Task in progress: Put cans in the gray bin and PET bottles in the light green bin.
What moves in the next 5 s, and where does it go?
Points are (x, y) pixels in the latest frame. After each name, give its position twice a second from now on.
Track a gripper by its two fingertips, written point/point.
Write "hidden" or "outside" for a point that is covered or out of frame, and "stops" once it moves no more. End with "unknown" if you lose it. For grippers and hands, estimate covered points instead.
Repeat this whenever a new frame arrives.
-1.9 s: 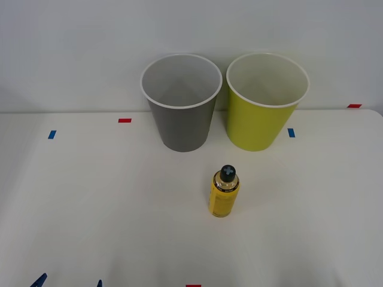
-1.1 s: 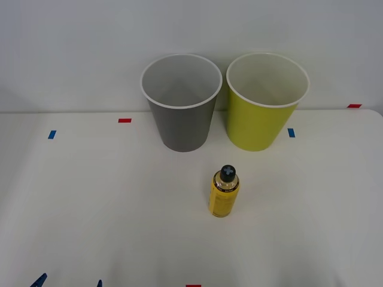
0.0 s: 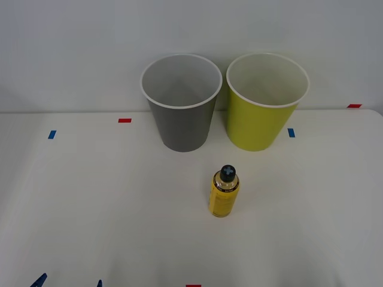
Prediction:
robot's right gripper: outside outside outside (284, 277)/(334, 273) (251, 249)/(296, 240) (225, 229)/(268, 218) (207, 208)/(246, 196) (200, 195)/(238, 182) (201, 187)/(239, 174) (204, 182)/(238, 170) (219, 177)/(229, 174)

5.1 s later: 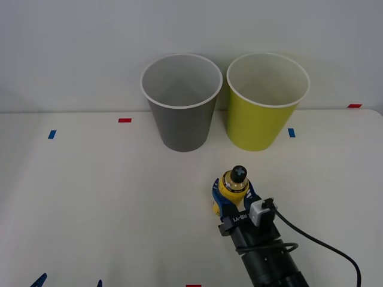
yellow PET bottle with black cap: (230, 193) (234, 184) (254, 167) (277, 127) (300, 79) (303, 46) (296, 33) (287, 29) (279, 42) (261, 107) (249, 101)
robot's right gripper: (220, 177)/(230, 174) (222, 170)/(232, 168) (239, 156)/(249, 153) (261, 105)/(272, 103) (293, 53)/(305, 52) (290, 27)/(301, 27) (288, 12)/(298, 12) (274, 12)/(284, 11) (259, 12)/(291, 10) (263, 27)/(309, 28) (277, 100)/(323, 99)

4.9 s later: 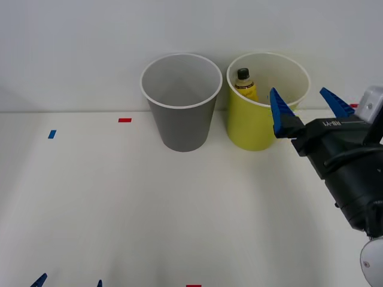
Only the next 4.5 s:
robot's right gripper: (274, 92)/(320, 91) (298, 153)/(347, 152) (305, 174)/(356, 171) (316, 181)/(373, 176) (329, 224)/outside (344, 273)/outside outside outside stops

